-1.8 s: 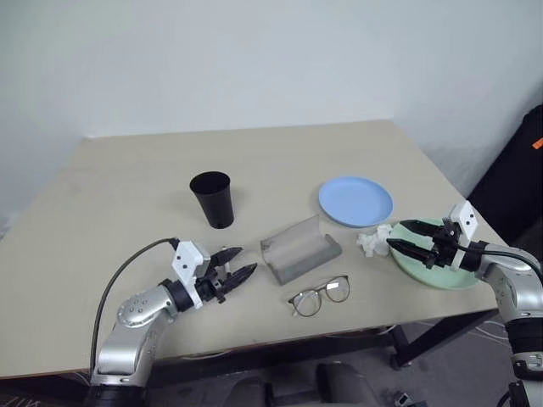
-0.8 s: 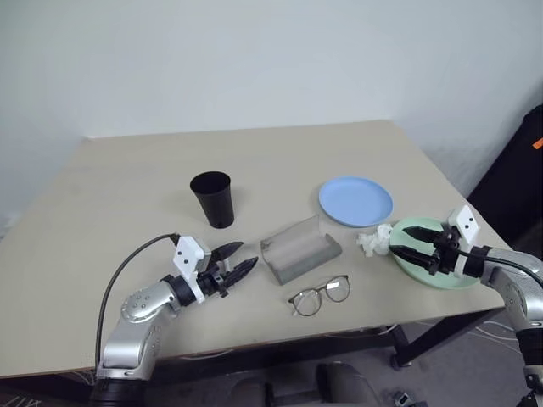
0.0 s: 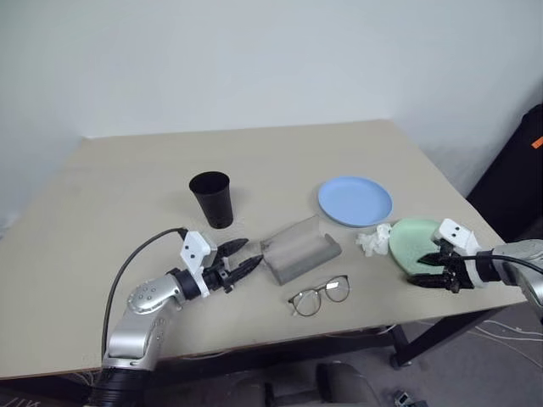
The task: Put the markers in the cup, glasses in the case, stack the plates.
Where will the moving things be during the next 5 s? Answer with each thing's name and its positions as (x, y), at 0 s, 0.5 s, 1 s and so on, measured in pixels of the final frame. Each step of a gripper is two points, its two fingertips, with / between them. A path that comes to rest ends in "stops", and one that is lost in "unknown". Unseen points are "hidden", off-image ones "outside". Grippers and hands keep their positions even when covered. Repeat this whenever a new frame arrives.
green plate: (434, 253) (431, 244) (427, 236) (429, 229) (438, 209) (404, 182) (365, 183) (356, 196) stops
left gripper: (249, 240)/(264, 255) (250, 241)/(265, 256) (252, 241)/(267, 257) (253, 241)/(268, 256) (254, 239)/(268, 255) (254, 234)/(269, 249) (253, 231)/(268, 246) stops
right gripper: (417, 260)/(406, 280) (415, 255)/(407, 269) (412, 250)/(409, 258) (415, 244)/(412, 248) (419, 224)/(416, 228) (388, 200)/(385, 204) (356, 201)/(353, 207) (355, 202)/(352, 213) (381, 219)/(379, 234) (378, 228)/(377, 243) (379, 233)/(376, 243)

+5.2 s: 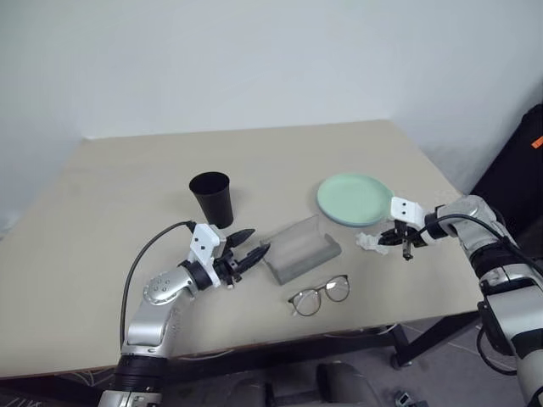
crumpled white tissue: (373, 242) (372, 188) (363, 208) stops
eyeglasses: (321, 296) (321, 296) (321, 296) (321, 296) (321, 296) (321, 296) (321, 295) (323, 292) (325, 289) (321, 262) (307, 234)
left gripper: (255, 229)/(271, 244) (264, 232)/(278, 248) (270, 232)/(284, 249) (284, 234)/(295, 252) (305, 255)/(310, 276) (317, 274)/(317, 294) (320, 282)/(319, 300) (322, 282)/(321, 294) (325, 282)/(323, 288) (322, 256)/(320, 260) (308, 229)/(307, 232)
right gripper: (380, 235)/(378, 242) (378, 186)/(376, 190) (378, 185)/(370, 199) (370, 209)/(368, 226) (363, 229)/(362, 248) (355, 235)/(353, 254) (353, 234)/(350, 252) (353, 233)/(350, 252) (354, 233)/(350, 251) (358, 228)/(353, 247) (363, 220)/(357, 238)

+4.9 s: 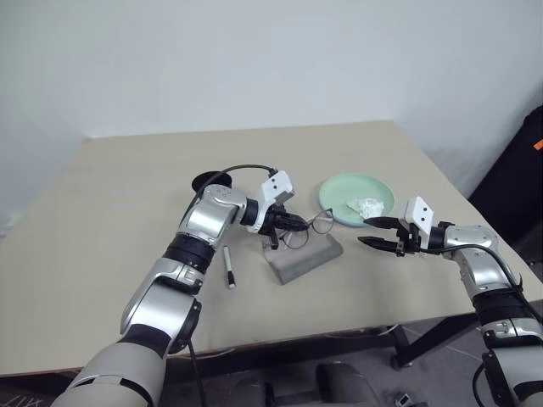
eyeglasses: (307, 230) (305, 250) (305, 254) (304, 254) (303, 254) (303, 254) hidden hidden hidden hidden hidden
left gripper: (309, 225)/(308, 228) (305, 245)/(304, 248) (308, 254)/(306, 258) (302, 244)/(300, 247) (296, 234)/(294, 237) (294, 233)/(292, 236) (297, 258)/(295, 261) (283, 218)/(283, 221) (219, 224)/(249, 226) (200, 242)/(238, 243) (202, 255)/(242, 256)
right gripper: (363, 220)/(357, 238) (363, 220)/(358, 237) (363, 220)/(358, 237) (361, 221)/(357, 238) (359, 221)/(355, 239) (358, 221)/(354, 240) (357, 220)/(353, 238) (351, 218)/(346, 235) (339, 218)/(334, 235) (331, 220)/(328, 237) (330, 220)/(327, 237)

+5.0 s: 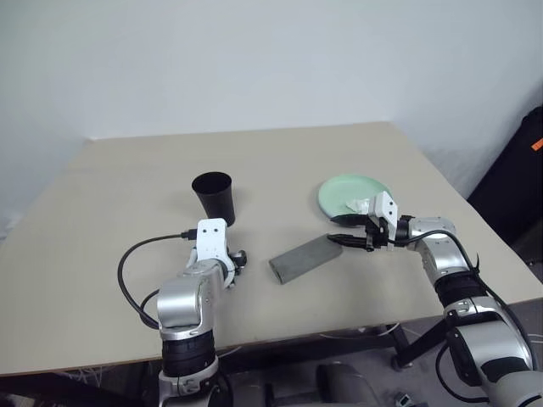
black-capped marker: (228, 266) (229, 265) (235, 265) (235, 265) (233, 266) hidden hidden hidden hidden (222, 204) (222, 204)
left gripper: (202, 255)/(242, 256) (219, 252)/(225, 252) (216, 250)/(244, 250) (216, 253)/(242, 253) (229, 254)/(235, 254) (251, 219)/(256, 220) (235, 187)/(247, 191) (220, 156)/(239, 161) (201, 123)/(227, 129) (141, 153)/(182, 157) (148, 231)/(185, 236)

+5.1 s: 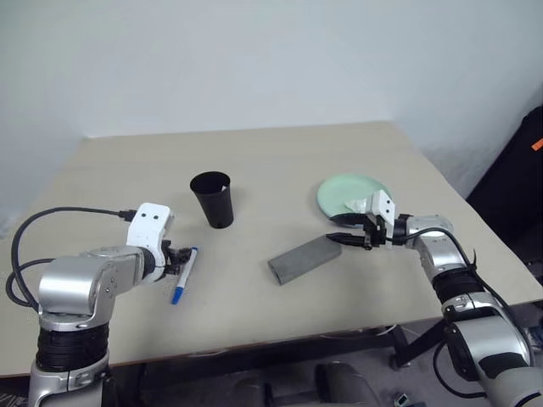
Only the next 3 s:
blue-capped marker: (186, 275) (184, 275) (193, 252) (235, 167) (215, 124) (207, 144) hidden
left gripper: (153, 248)/(188, 254) (169, 267)/(199, 270) (193, 243)/(200, 246) (234, 162)/(242, 165) (213, 118)/(221, 121) (202, 136)/(215, 140) (191, 137)/(222, 147)
right gripper: (329, 219)/(325, 236) (330, 218)/(326, 235) (332, 218)/(327, 235) (330, 216)/(326, 233) (332, 213)/(328, 230) (335, 210)/(332, 226) (335, 210)/(332, 226)

